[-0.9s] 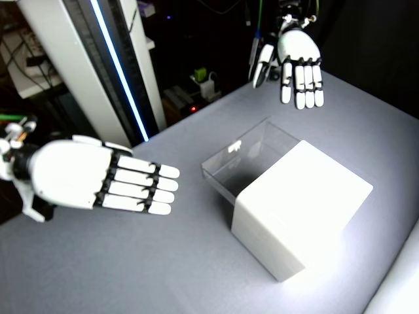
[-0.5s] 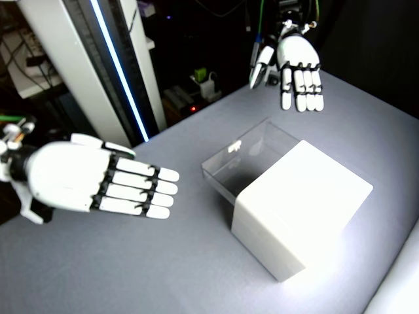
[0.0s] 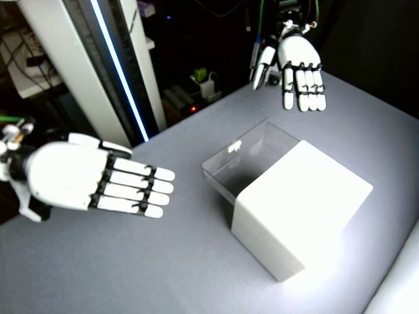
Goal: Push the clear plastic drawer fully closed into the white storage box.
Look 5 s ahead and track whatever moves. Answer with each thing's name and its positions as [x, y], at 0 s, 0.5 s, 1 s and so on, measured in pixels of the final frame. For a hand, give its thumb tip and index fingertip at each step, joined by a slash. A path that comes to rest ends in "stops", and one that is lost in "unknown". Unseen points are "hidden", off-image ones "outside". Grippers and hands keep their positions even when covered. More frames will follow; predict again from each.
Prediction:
clear plastic drawer: [262, 174] [262, 174] [262, 174] [262, 174] [262, 174] [262, 174] [264, 176] [271, 181] [277, 187] [287, 196] [295, 203]
left robot hand: [132, 152]/[174, 176] [139, 147]/[179, 167] [159, 133]/[202, 147] [174, 128]/[217, 138] [186, 124]/[229, 131] [192, 121]/[235, 127] [195, 121]/[239, 128] [199, 127]/[244, 134] [204, 133]/[249, 140] [211, 140]/[257, 149] [216, 146]/[261, 158]
right robot hand: [255, 89]/[289, 109] [257, 88]/[295, 108] [261, 88]/[301, 106] [277, 89]/[310, 100] [281, 85]/[313, 97] [284, 84]/[317, 95] [285, 83]/[318, 94] stops

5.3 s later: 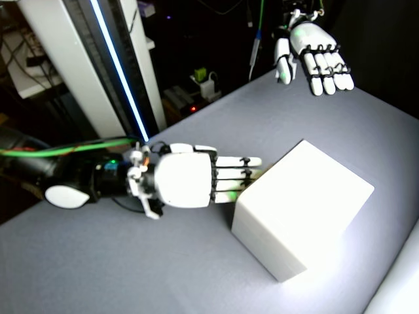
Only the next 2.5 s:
left robot hand: [217, 150]/[261, 162] [216, 146]/[258, 157] [216, 141]/[255, 152] [186, 142]/[220, 160] [157, 142]/[186, 168] [127, 143]/[151, 176]
right robot hand: [287, 84]/[318, 95] [286, 84]/[318, 94] [286, 84]/[318, 94] [281, 78]/[320, 84] [276, 72]/[322, 75] [272, 67]/[324, 65]

